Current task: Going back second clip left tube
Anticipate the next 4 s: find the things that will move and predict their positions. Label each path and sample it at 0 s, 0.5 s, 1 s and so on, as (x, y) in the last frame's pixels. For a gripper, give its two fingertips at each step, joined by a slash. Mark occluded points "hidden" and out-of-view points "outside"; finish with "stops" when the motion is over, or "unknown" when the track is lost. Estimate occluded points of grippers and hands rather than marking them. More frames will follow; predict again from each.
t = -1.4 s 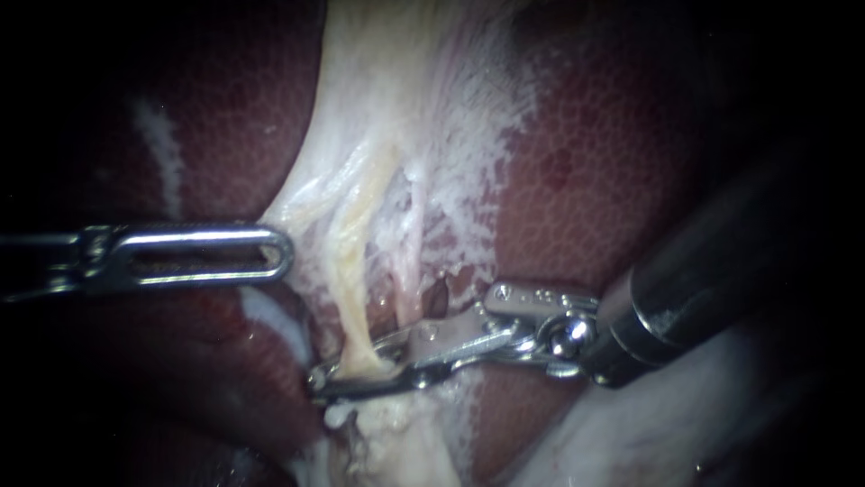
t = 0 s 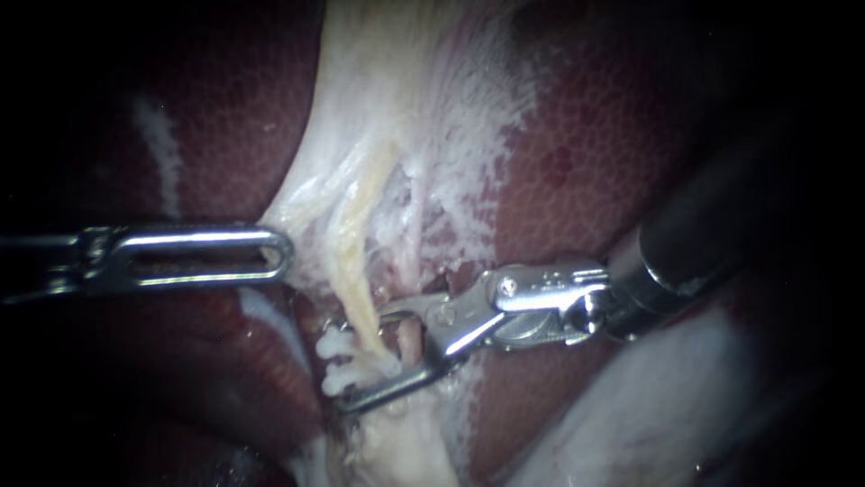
white surgical clip: (358, 353) (359, 352) (353, 364) (356, 365) (362, 364) (363, 364) (367, 363) (380, 362) (390, 360)
pale gallbladder with tubes: (376, 179) (376, 179) (376, 181) (376, 181) (376, 181) (376, 181) (378, 181) (389, 182) (400, 184)
left gripper: (291, 248)/(288, 261) (292, 251)/(289, 264) (294, 253)/(291, 266) (294, 253)/(291, 266) (293, 253)/(291, 266) (295, 253)/(292, 266) (301, 253)/(298, 267) (331, 256)/(329, 270) (366, 259)/(363, 273)
right gripper: (328, 326)/(342, 407) (334, 324)/(347, 404) (304, 345)/(317, 426) (332, 332)/(345, 417) (377, 310)/(389, 398) (465, 271)/(483, 364) (527, 242)/(540, 339) stops

